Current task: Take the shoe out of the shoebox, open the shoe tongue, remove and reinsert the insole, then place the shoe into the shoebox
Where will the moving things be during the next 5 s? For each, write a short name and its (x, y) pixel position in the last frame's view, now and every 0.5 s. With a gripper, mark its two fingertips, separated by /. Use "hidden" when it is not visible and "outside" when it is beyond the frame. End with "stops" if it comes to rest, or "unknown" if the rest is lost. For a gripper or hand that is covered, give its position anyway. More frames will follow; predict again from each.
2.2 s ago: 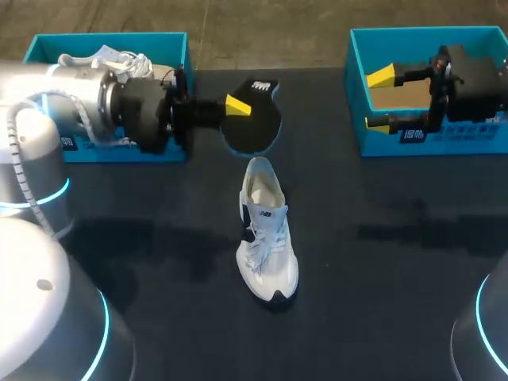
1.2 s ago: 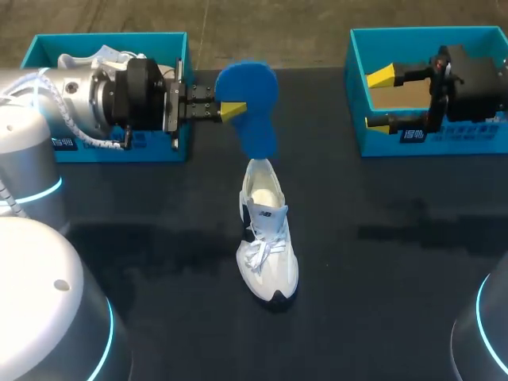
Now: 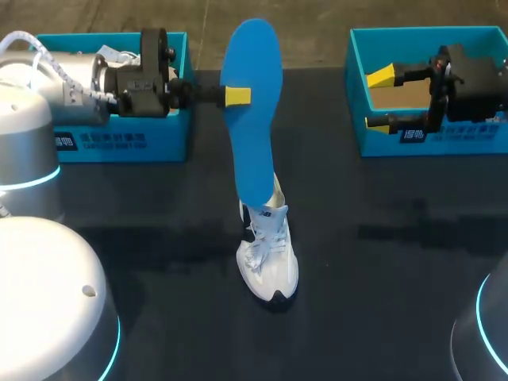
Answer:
black and blue insole: (252, 108) (254, 118) (256, 129) (265, 139) (271, 140) stops
robot's left gripper: (250, 94)/(250, 94) (249, 94)/(249, 93) (250, 103)/(250, 101) (260, 113)/(260, 111) (265, 113)/(265, 111) (270, 110)/(269, 108) stops
robot's right gripper: (367, 86)/(366, 121) (367, 86)/(366, 121) (364, 88)/(365, 124) (334, 80)/(350, 113) (302, 73)/(335, 100) (281, 77)/(327, 94) (264, 84)/(317, 90) (260, 91)/(316, 89) (254, 92)/(311, 87) (252, 92)/(309, 86) (250, 85)/(307, 85)

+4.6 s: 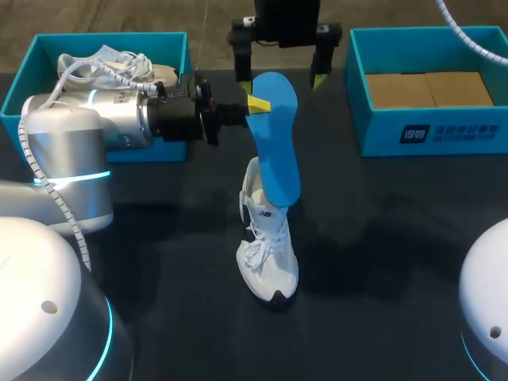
black and blue insole: (275, 138) (275, 138) (275, 138) (275, 138) (275, 138) (275, 138) (273, 136) (269, 132) (264, 127) (261, 111) (256, 97)
robot's left gripper: (270, 109)/(270, 106) (270, 109)/(270, 106) (270, 109)/(270, 106) (270, 109)/(270, 106) (270, 109)/(270, 106) (270, 109)/(270, 106) (270, 109)/(270, 106) (269, 108)/(269, 106) (261, 108)/(260, 107) (255, 98)/(255, 99) (254, 97)/(254, 99)
robot's right gripper: (252, 92)/(309, 86) (257, 86)/(312, 86) (284, 78)/(336, 87) (302, 86)/(345, 104) (321, 93)/(349, 120) (328, 104)/(339, 135) (324, 113)/(330, 143) stops

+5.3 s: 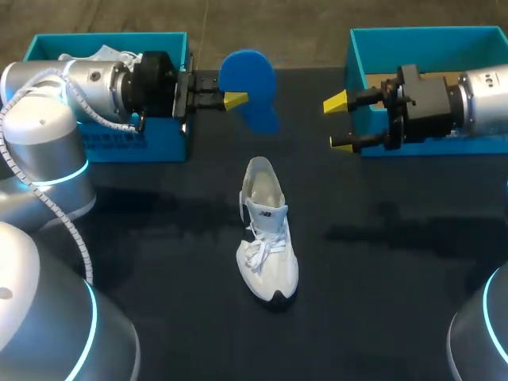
black and blue insole: (252, 91) (251, 111) (252, 111) (256, 112) (270, 110) (284, 107) (290, 106) (292, 105) (295, 102) (295, 89) (292, 75)
robot's left gripper: (248, 92)/(247, 94) (248, 110)/(248, 114) (248, 113)/(248, 116) (253, 114)/(253, 116) (267, 115)/(267, 117) (282, 109)/(282, 112) (285, 109)/(285, 111) (286, 109)/(285, 112) (270, 94)/(267, 123) (233, 95)/(226, 136) (223, 95)/(214, 140)
robot's right gripper: (324, 110)/(330, 141) (324, 110)/(330, 141) (324, 110)/(330, 141) (324, 108)/(330, 139) (307, 101)/(314, 132) (289, 105)/(294, 128) (289, 112)/(291, 124) (288, 120)/(289, 122) (297, 119)/(297, 120) (296, 102)/(296, 103) (293, 97)/(293, 98)

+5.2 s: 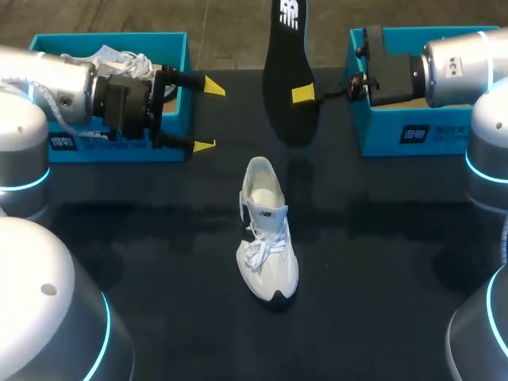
black and blue insole: (291, 69) (291, 69) (277, 63) (272, 69) (267, 78) (264, 92) (262, 109) (258, 121) (258, 130) (258, 141) (260, 152)
robot's left gripper: (224, 95)/(215, 140) (224, 96)/(215, 141) (222, 98)/(208, 144) (216, 116)/(199, 158) (219, 135)/(206, 175) (224, 143)/(211, 181) (229, 158)/(219, 197) stops
robot's right gripper: (293, 97)/(293, 98) (293, 97)/(293, 97) (280, 93)/(280, 92) (277, 91)/(277, 90) (270, 114)/(270, 113) (267, 127)/(267, 126) (266, 142)/(265, 141) (261, 152)/(261, 151) (262, 161)/(262, 160) (260, 170)/(260, 169) (262, 182)/(262, 181)

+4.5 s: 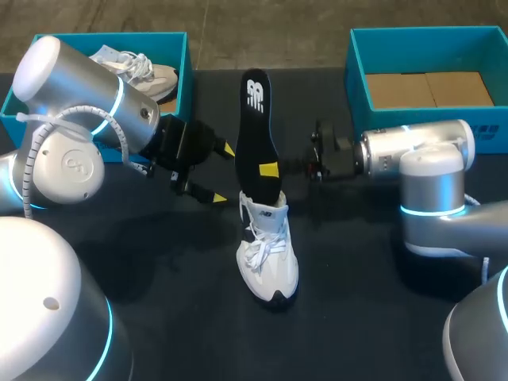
black and blue insole: (258, 141) (260, 152) (260, 163) (261, 161) (261, 160) (261, 168) (261, 179) (260, 178) (260, 188) (260, 190) (261, 193)
robot's right gripper: (260, 170)/(260, 169) (262, 182)/(262, 181) (262, 193)/(263, 193) (260, 190)/(261, 186) (258, 179)/(258, 176) (260, 185)/(260, 185) (260, 196)/(260, 195) (258, 184)/(258, 182) (258, 193)/(258, 192) (258, 191)/(258, 187) (258, 183)/(259, 182)

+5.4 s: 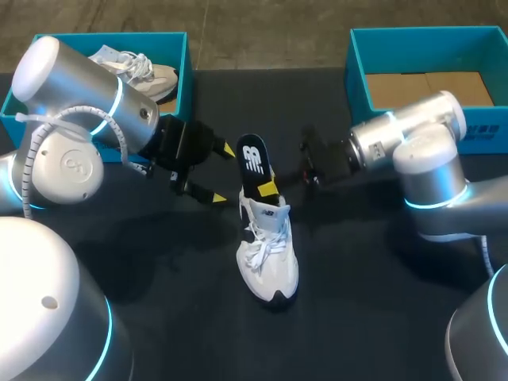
black and blue insole: (261, 200) (261, 203) (261, 204) (263, 215) (264, 214) (264, 217) (265, 221) (264, 220) (264, 216) stops

